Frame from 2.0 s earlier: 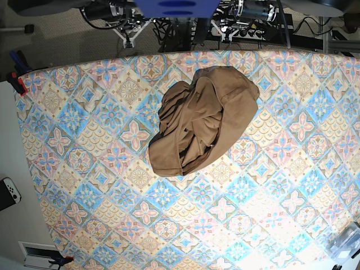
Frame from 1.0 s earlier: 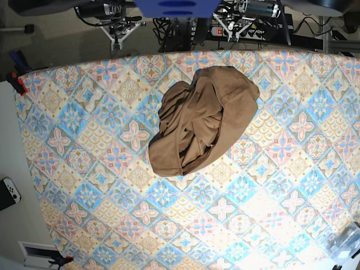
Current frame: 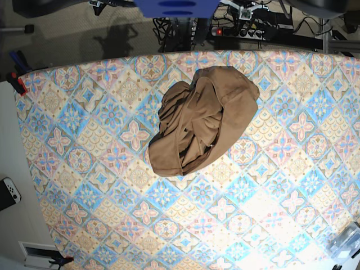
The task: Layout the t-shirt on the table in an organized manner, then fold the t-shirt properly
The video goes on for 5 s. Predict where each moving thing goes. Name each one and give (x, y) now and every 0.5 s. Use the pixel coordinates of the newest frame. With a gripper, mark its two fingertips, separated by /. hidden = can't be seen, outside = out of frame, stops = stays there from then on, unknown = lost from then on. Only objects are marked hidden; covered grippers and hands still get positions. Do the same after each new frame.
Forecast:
brown t-shirt: (202, 119) (202, 119) (202, 119) (202, 119) (202, 119) (202, 120) (195, 121) (170, 118) (147, 119) (144, 122) (168, 120)
robot's left gripper: (237, 28)/(237, 28) (235, 32)/(235, 32) (244, 52)/(241, 52) (249, 91)/(230, 89) (213, 87)/(196, 79) (217, 97)/(201, 89) (195, 95)/(194, 95) (124, 117)/(123, 116) (92, 152)/(91, 151) (141, 169)/(140, 168) (246, 128)/(245, 128)
robot's right gripper: (100, 11)/(100, 11) (84, 19)/(84, 19) (78, 32)/(75, 31) (80, 40)/(65, 37) (83, 38)/(67, 35) (83, 37)/(68, 34) (84, 36)/(69, 32) (86, 39)/(71, 35) (86, 54)/(70, 50) (88, 49)/(73, 45) (89, 48)/(74, 44)

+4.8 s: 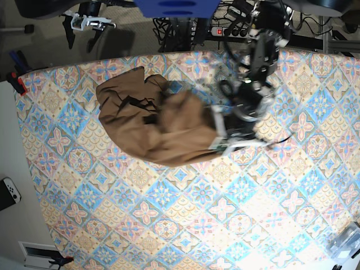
brown t-shirt: (158, 125) (182, 112) (185, 110) (188, 109) (188, 109) (187, 111) (187, 113) (184, 126) (180, 165) (184, 202) (180, 186)
robot's left gripper: (219, 154)/(219, 154) (265, 108)/(264, 108) (279, 103)/(278, 102) (276, 105)/(275, 104) (279, 108)/(278, 107) (279, 107)/(278, 107) (279, 107)/(278, 107) (284, 142)/(283, 142) (273, 202)/(272, 201) (272, 258)/(271, 258) (310, 211)/(309, 211)
robot's right gripper: (88, 49)/(73, 45) (103, 64)/(87, 61) (127, 84)/(111, 85) (134, 86)/(117, 88) (154, 70)/(138, 73) (153, 84)/(137, 87) (144, 97)/(143, 97) (103, 104)/(102, 104) (77, 147)/(76, 147) (76, 194)/(74, 194) (78, 156)/(77, 156)

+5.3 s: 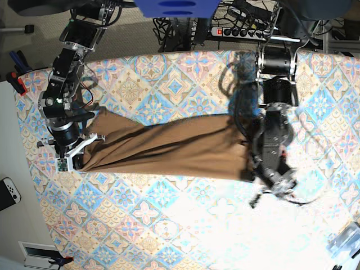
brown t-shirt: (170, 148) (171, 152) (172, 153) (173, 154) (175, 153) (174, 151) (172, 160) (170, 196) (169, 235) (172, 241) (171, 236)
robot's left gripper: (281, 188)/(281, 188) (248, 193)/(235, 177) (260, 172)/(242, 158) (244, 162)/(229, 147) (248, 158)/(238, 147) (247, 158)/(246, 158) (260, 195)/(260, 195) (242, 257)/(242, 257) outside outside outside
robot's right gripper: (77, 158)/(76, 158) (78, 156)/(77, 156) (79, 156)/(78, 156) (79, 156)/(78, 156) (79, 156)/(78, 156) (79, 156)/(78, 156) (82, 149)/(81, 149) (64, 185)/(63, 185) (61, 245)/(60, 245) (54, 256)/(53, 255) (61, 239)/(59, 239)

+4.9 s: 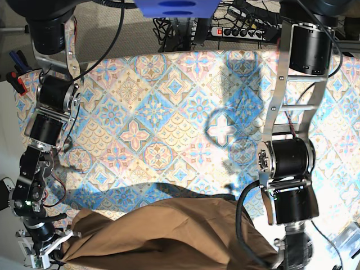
brown t-shirt: (172, 239) (168, 225) (164, 211) (174, 185) (187, 157) (198, 133) (199, 130) (201, 127) stops
robot's left gripper: outside outside outside (289, 159)/(289, 159) (282, 107)/(281, 107) (275, 85)/(275, 85) (279, 91)/(271, 82) (293, 100)/(283, 93) (299, 103)/(289, 96) (296, 105)/(285, 99) (278, 114)/(266, 112)
robot's right gripper: (57, 246)/(56, 245) (62, 249)/(61, 249) (70, 207)/(69, 207) (97, 157)/(96, 157) (94, 117)/(93, 116) (82, 112)/(81, 111) (78, 108)/(68, 106) (77, 95)/(65, 93) (98, 84)/(86, 84) (75, 88)/(63, 87) (70, 94)/(58, 92)

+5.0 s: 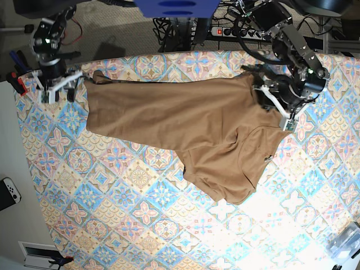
robot's left gripper: (278, 114)/(266, 112) (266, 131)/(255, 127) (284, 156)/(272, 153) (270, 162)/(259, 156) (270, 159)/(259, 154) (265, 148)/(254, 143) (265, 148)/(254, 143) (267, 165)/(255, 160) (269, 206)/(250, 197) (250, 205)/(232, 197) (238, 184)/(225, 175)
robot's right gripper: (70, 94)/(58, 92) (76, 99)/(63, 98) (86, 139)/(72, 138) (96, 110)/(85, 109) (107, 117)/(103, 117) (97, 126)/(96, 126) (128, 75)/(127, 75) stops

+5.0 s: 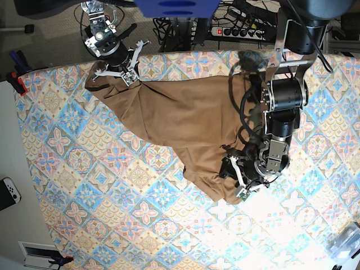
brown t-shirt: (199, 123) (183, 132) (188, 141) (183, 141) stops
robot's left gripper: (238, 184)/(225, 175) (232, 185)/(232, 184) (243, 185)/(242, 185) (252, 188)/(239, 184) (240, 206)/(227, 199) (252, 171)/(239, 160) (254, 142)/(242, 130) (254, 141)/(241, 129) (253, 141)/(240, 129) (236, 124)/(224, 111) (247, 123)/(233, 108)
robot's right gripper: (126, 74)/(125, 75) (86, 104)/(85, 104) (87, 130)/(86, 131) (62, 141)/(61, 140) (64, 141)/(59, 140) (58, 144)/(45, 143) (51, 123)/(40, 117) (71, 113)/(63, 106) (82, 118)/(73, 113) (80, 115)/(79, 114) (83, 114)/(78, 111)

